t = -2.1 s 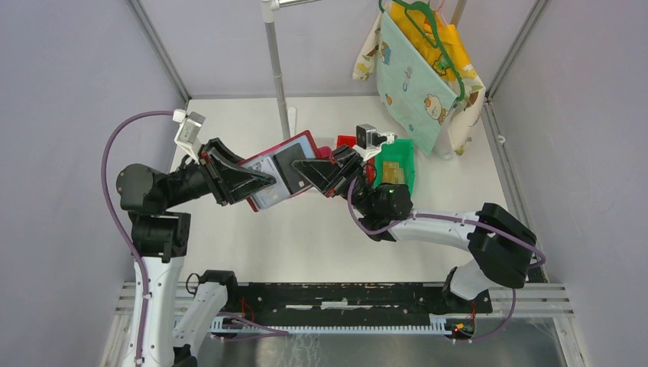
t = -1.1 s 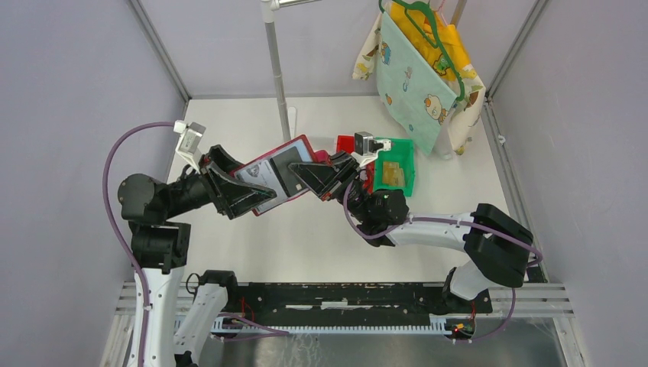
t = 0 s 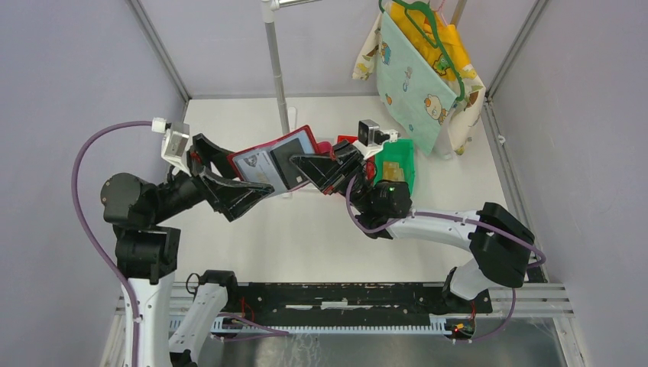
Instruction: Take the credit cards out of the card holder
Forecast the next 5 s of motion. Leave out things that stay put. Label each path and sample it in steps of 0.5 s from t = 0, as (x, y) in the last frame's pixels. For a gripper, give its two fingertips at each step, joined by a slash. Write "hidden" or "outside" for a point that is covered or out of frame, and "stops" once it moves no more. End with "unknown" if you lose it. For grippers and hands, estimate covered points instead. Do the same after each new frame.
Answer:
red card holder: (275, 162) (274, 158) (274, 160) (277, 161) (284, 178) (288, 180) (286, 179) (283, 178) (284, 179) (282, 180) (278, 180)
white credit card: (257, 172) (257, 167) (256, 168) (263, 163) (272, 177) (274, 178) (271, 178) stops
black credit card: (292, 162) (293, 157) (292, 158) (293, 163) (298, 184) (306, 185) (305, 182) (300, 179) (303, 182) (302, 183) (298, 180)
robot's left gripper: (263, 159)/(273, 182) (269, 169)/(274, 187) (270, 174)/(271, 177) (266, 169)/(269, 172) (272, 183)/(274, 186) (278, 188)/(279, 190) (277, 188)/(278, 191) (276, 186)/(279, 191) (280, 193)/(280, 196) stops
robot's right gripper: (290, 155)/(290, 154) (291, 148)/(291, 148) (291, 152)/(290, 150) (360, 166)/(360, 148) (296, 199)/(293, 185) (292, 202)/(289, 192) (288, 196)/(286, 189) (281, 185)/(281, 185) (294, 191)/(294, 191) (290, 186)/(288, 181) (285, 183)/(283, 178)

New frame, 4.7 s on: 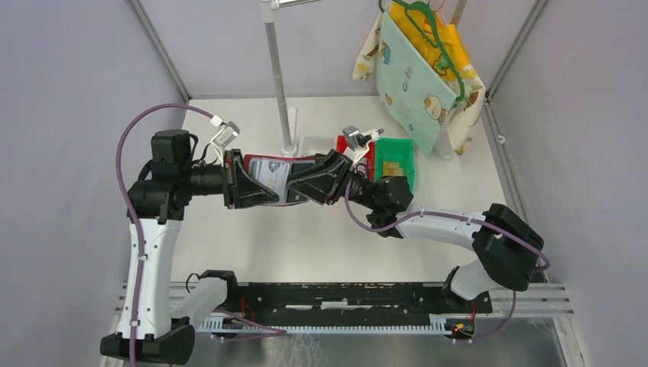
white credit card: (268, 180) (267, 179) (269, 183) (277, 191) (277, 189) (281, 191) (304, 183) (328, 169) (356, 145) (353, 156) (351, 169)
black credit card: (300, 182) (297, 179) (298, 186) (304, 197) (303, 194) (305, 197) (298, 183) (293, 175) (293, 180) (298, 182) (301, 182)
robot's left gripper: (279, 194)/(279, 197) (278, 193)/(278, 196) (278, 193)/(279, 198) (279, 195)/(280, 197) (279, 192)/(279, 194) (279, 191)/(280, 194) (279, 183)/(279, 185) (267, 170)/(270, 170) (272, 178)/(274, 179) stops
robot's right gripper: (287, 183)/(285, 178) (280, 181)/(279, 177) (283, 183)/(283, 183) (294, 193)/(294, 193) (291, 193)/(289, 189) (293, 191)/(293, 191) (309, 192)/(309, 192) (343, 172)/(343, 172) (365, 147)/(365, 147) (359, 163)/(359, 163) (354, 163)/(359, 163)

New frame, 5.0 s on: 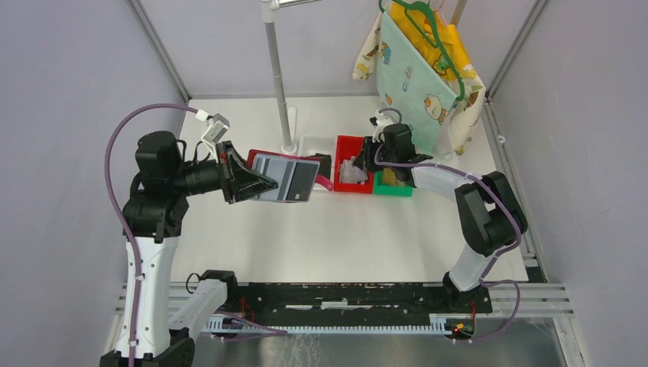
red card holder: (283, 177) (278, 158) (274, 151) (273, 154) (275, 171) (276, 205) (275, 208) (273, 199) (275, 197) (278, 197) (288, 200)
black credit card: (301, 181) (301, 159) (300, 150) (299, 152) (284, 169) (282, 200) (280, 200) (276, 191) (275, 190) (273, 192) (281, 194)
robot's left gripper: (276, 180)/(277, 183) (274, 166)/(275, 169) (270, 147)/(270, 150) (270, 155)/(271, 157) (258, 152)/(275, 177) (270, 186)/(275, 208) (276, 209)/(276, 210) (279, 195)/(279, 195) (278, 184)/(278, 184) (275, 178)/(280, 191) (277, 202)/(278, 206)
robot's right gripper: (354, 162)/(360, 162) (346, 150)/(361, 139) (319, 187)/(315, 168) (304, 157)/(302, 154) (292, 171)/(292, 171) (293, 206)/(293, 206) (278, 207)/(277, 198) (295, 205)/(292, 181) (291, 185)/(287, 178) (282, 187)/(282, 187) (288, 188)/(288, 188)

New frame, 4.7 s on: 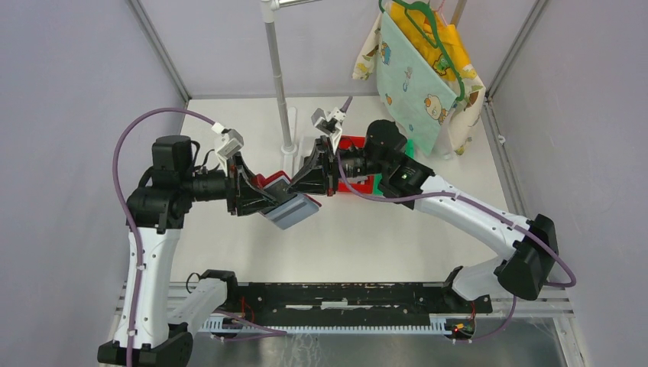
red card holder: (287, 200) (288, 200) (289, 193) (286, 172) (285, 168) (285, 170) (286, 173) (288, 174) (287, 172) (284, 171) (281, 166)
black credit card: (280, 194) (282, 195) (283, 189) (281, 170) (279, 167) (279, 169) stops
robot's left gripper: (277, 193)/(279, 201) (277, 202)/(278, 206) (280, 196)/(280, 196) (279, 174)/(279, 174) (278, 171)/(278, 171) (279, 173)/(279, 173) (280, 175)/(280, 177) (282, 174)/(282, 174) (280, 172)/(280, 172) (279, 171)/(279, 171) (276, 165)/(276, 165)
robot's right gripper: (286, 188)/(286, 188) (290, 190)/(290, 190) (292, 192)/(292, 173) (313, 182)/(312, 169) (294, 184)/(290, 178) (287, 180)/(283, 176) (284, 180)/(284, 180) (291, 183)/(291, 183) (291, 182)/(289, 181) (294, 184)/(294, 184) (290, 179)/(285, 177)

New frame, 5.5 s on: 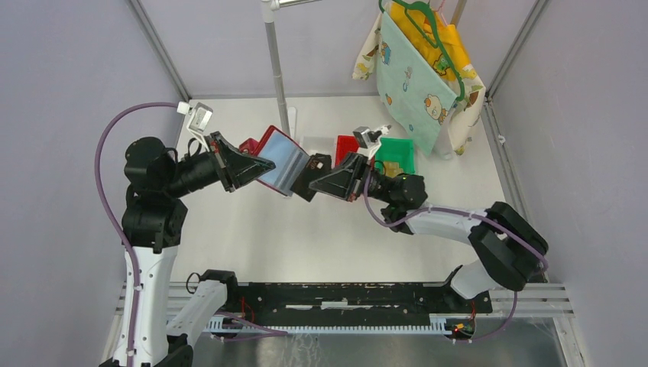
red card holder: (279, 160) (276, 167) (283, 182) (284, 182) (288, 184) (293, 195) (298, 213) (298, 214) stops
black credit card: (311, 176) (343, 158) (320, 153) (318, 163) stops
robot's left gripper: (274, 162)/(274, 162) (273, 169)/(273, 169) (276, 183)/(276, 183) (279, 183)/(279, 183) (281, 183)/(281, 183) (292, 194)/(292, 194) (299, 213)/(299, 213) (296, 206)/(296, 207) (289, 203)/(293, 213) (291, 223)/(292, 242) (237, 170)/(254, 181)
robot's right gripper: (309, 182)/(309, 182) (341, 162)/(341, 162) (317, 156)/(317, 156) (312, 163)/(316, 162) (313, 148)/(331, 138) (322, 194)/(327, 173) (329, 200)/(338, 180) (338, 191)/(352, 173) (339, 190)/(353, 173) (345, 185)/(361, 171) (419, 179)/(449, 182)

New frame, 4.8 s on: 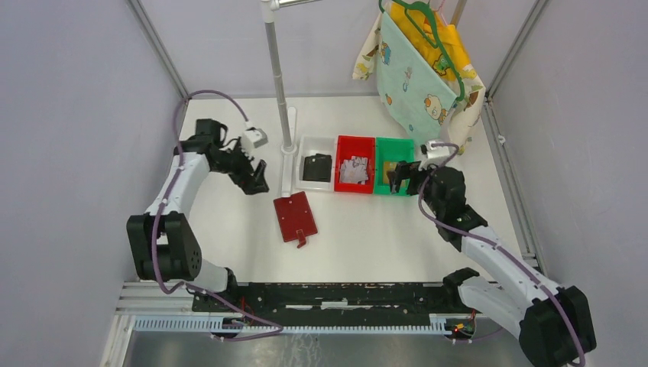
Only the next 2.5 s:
robot's left gripper: (255, 173)/(269, 189) (230, 182)/(251, 185) (227, 179)/(249, 179) (231, 178)/(255, 179) (227, 173)/(252, 173) (227, 173)/(252, 173)
robot's right gripper: (389, 171)/(417, 166) (456, 190)/(485, 203) (461, 180)/(490, 193) (444, 172)/(475, 178) stops

